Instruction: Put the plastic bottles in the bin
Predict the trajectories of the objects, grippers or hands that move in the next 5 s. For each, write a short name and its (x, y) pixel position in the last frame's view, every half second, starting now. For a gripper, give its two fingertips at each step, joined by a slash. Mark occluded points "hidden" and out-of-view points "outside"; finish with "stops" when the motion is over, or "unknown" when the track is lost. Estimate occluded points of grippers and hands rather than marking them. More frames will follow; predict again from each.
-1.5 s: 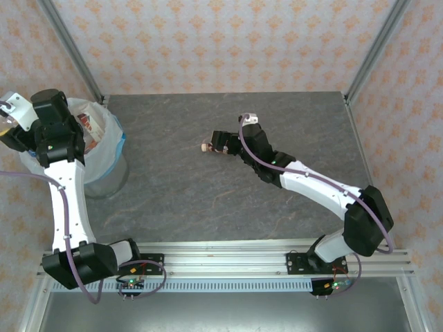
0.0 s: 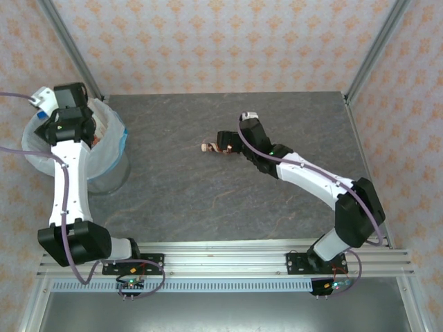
brown coffee bottle: (219, 147) (219, 147) (219, 147) (219, 149) (218, 140) (210, 131) (195, 130) (185, 131) (180, 133) (179, 136) (154, 131)
clear bottle with blue label: (53, 137) (55, 136) (57, 136) (59, 136) (65, 135) (76, 136) (81, 136) stops
bin with white liner: (78, 145) (79, 145) (81, 144) (82, 144) (87, 144) (97, 145) (102, 145) stops
robot's left gripper: (45, 131)/(68, 109) (102, 124)/(126, 108) (114, 126)/(137, 111) (117, 126)/(139, 112) (124, 126)/(145, 113) (143, 128)/(162, 120) (168, 127)/(187, 122) (176, 122)/(192, 118) (176, 117)/(183, 115) (171, 118)/(179, 116) (148, 113)/(157, 111)
robot's right gripper: (223, 135)/(247, 136) (230, 141)/(248, 129) (228, 151)/(238, 135) (228, 158)/(232, 148) (227, 157)/(234, 147) (212, 150)/(222, 142) (196, 150)/(206, 143) (183, 152)/(191, 144) (180, 155)/(189, 146) (185, 154)/(202, 139) (208, 134)/(232, 126)

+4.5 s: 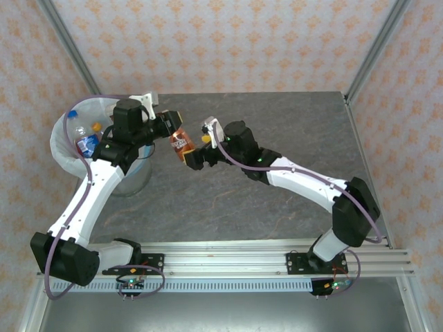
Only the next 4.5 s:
brown coffee bottle: (179, 136) (154, 131) (123, 130) (104, 132) (99, 132) (98, 131) (93, 129) (80, 129) (76, 129) (73, 129)
clear bottle with blue label: (83, 136) (83, 137) (84, 138) (85, 139) (83, 138) (82, 138) (75, 137) (63, 136) (59, 136) (57, 136)
bin with white liner: (102, 145) (102, 145) (102, 145) (102, 145) (102, 145) (102, 145) (97, 145) (85, 143) (82, 144) (80, 144)
robot's left gripper: (172, 118)/(179, 116) (149, 113)/(157, 111) (95, 96)/(107, 92) (68, 108)/(78, 101) (94, 96)/(122, 81) (160, 134)/(185, 139) (152, 144)/(177, 149) (140, 153)/(164, 155) (134, 155)/(159, 153) (134, 154)/(158, 153)
robot's right gripper: (185, 154)/(202, 139) (207, 135)/(231, 126) (217, 137)/(242, 131) (228, 139)/(253, 135) (241, 142)/(267, 140) (283, 139)/(309, 145) (305, 146)/(330, 155) (299, 153)/(323, 158) stops

